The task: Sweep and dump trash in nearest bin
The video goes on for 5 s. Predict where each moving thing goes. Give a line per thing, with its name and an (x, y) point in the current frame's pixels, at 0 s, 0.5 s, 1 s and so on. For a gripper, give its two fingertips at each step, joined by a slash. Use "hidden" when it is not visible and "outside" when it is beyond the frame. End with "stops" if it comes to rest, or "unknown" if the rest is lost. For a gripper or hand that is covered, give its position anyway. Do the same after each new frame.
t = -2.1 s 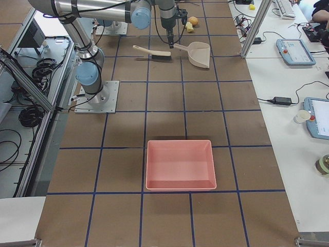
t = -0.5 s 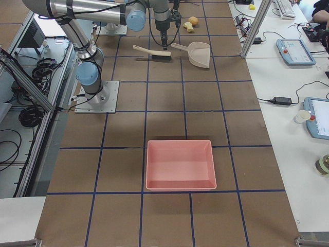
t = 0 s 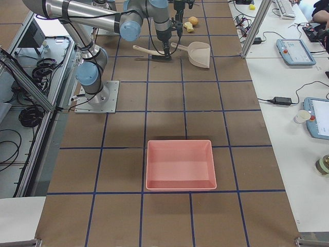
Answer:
beige plastic dustpan: (198, 54) (198, 54) (198, 54) (198, 54) (198, 54) (200, 43) (202, 30) (202, 18) (198, 9) (193, 6) (189, 4)
robot's left gripper: (180, 23)/(178, 29) (181, 37)/(179, 43) (179, 43)/(177, 50) (178, 45)/(176, 51) (177, 47)/(177, 50) (180, 44)/(179, 46) (184, 26)/(183, 28) (183, 9)/(182, 11) outside outside outside
robot's right gripper: (166, 47)/(168, 58) (172, 49)/(174, 60) (176, 46)/(178, 58) (176, 46)/(178, 58) (175, 46)/(178, 58) (175, 46)/(177, 58) (170, 44)/(172, 57) (159, 40)/(159, 51) (153, 39)/(152, 49) (148, 37)/(146, 47) (148, 41)/(146, 50)

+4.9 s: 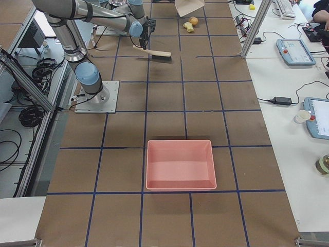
beige hand brush with black bristles: (156, 54) (156, 54) (156, 54) (156, 54) (156, 54) (156, 54) (156, 54) (157, 54) (160, 53) (168, 49) (177, 44)
beige plastic dustpan: (189, 4) (189, 4) (189, 4) (189, 5) (188, 6) (186, 7) (186, 8) (186, 9) (186, 11) stops
robot's right gripper: (147, 41)/(145, 49) (150, 44)/(147, 52) (148, 47)/(145, 55) (147, 48)/(144, 56) (147, 46)/(143, 54) (146, 46)/(141, 54) (145, 47)/(140, 55) (143, 49)/(141, 54) (143, 50)/(142, 52) (149, 45)/(148, 47) (160, 41)/(160, 44)

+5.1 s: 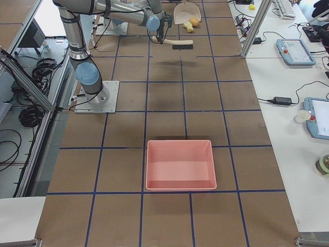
beige hand brush with black bristles: (178, 44) (180, 43) (183, 43) (185, 37) (187, 32) (185, 26) (185, 26) (185, 27) (186, 28) stops
robot's right gripper: (162, 42)/(161, 44) (167, 41)/(166, 44) (167, 41)/(166, 44) (169, 40)/(168, 43) (172, 32)/(172, 34) (170, 26)/(170, 28) (169, 24)/(169, 26) (172, 23)/(172, 25) (172, 26)/(172, 28) stops

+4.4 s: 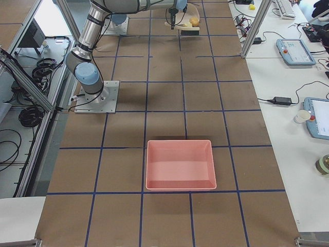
beige hand brush with black bristles: (186, 30) (185, 30) (185, 29) (184, 26) (183, 19) (184, 14) (187, 18) (190, 28) (187, 30) (185, 23) (184, 15)
robot's right gripper: (172, 28)/(172, 30) (171, 29)/(172, 30) (171, 28)/(171, 30) (171, 26)/(170, 28) (171, 18)/(170, 20) (169, 9)/(168, 11) (176, 10)/(176, 12) (180, 26)/(180, 28) (174, 30)/(174, 31) (173, 22)/(172, 24) (172, 10)/(171, 13)

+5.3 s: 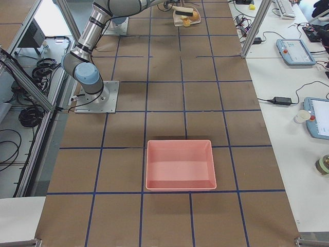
beige hand brush with black bristles: (181, 11) (183, 6) (186, 11) (188, 16) (186, 23) (177, 33) (171, 37) (167, 40) (162, 42) (159, 47) (157, 51)
round orange-brown potato: (193, 16) (193, 16) (193, 16) (194, 16) (194, 13) (195, 9) hidden hidden hidden hidden hidden
small golden bread piece: (187, 23) (186, 23) (186, 23) (186, 23) (187, 21) (189, 15) hidden hidden hidden hidden hidden
robot's left gripper: (182, 3)/(179, 3) (182, 3)/(179, 3) (182, 4)/(179, 4) (181, 5)/(178, 5) (180, 5)/(177, 5) (180, 2)/(177, 2) outside outside outside outside outside
robot's right gripper: (168, 7)/(167, 9) (168, 3)/(168, 5) (174, 5)/(174, 8) (175, 14)/(175, 16) (169, 24)/(168, 26) (160, 30)/(160, 32) (153, 33)/(153, 35) (151, 35)/(150, 37) (146, 39)/(146, 41) (143, 44)/(143, 46) (142, 48)/(142, 50)

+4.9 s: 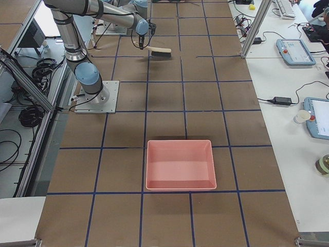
robot's right gripper: (142, 47)/(142, 50) (143, 48)/(142, 50) (143, 47)/(143, 50) (143, 49)/(142, 51) (144, 48)/(144, 50) (144, 47)/(144, 49) (143, 48)/(143, 50) (142, 49)/(142, 51) (142, 48)/(142, 52) (146, 45)/(145, 52) (161, 36)/(160, 45)

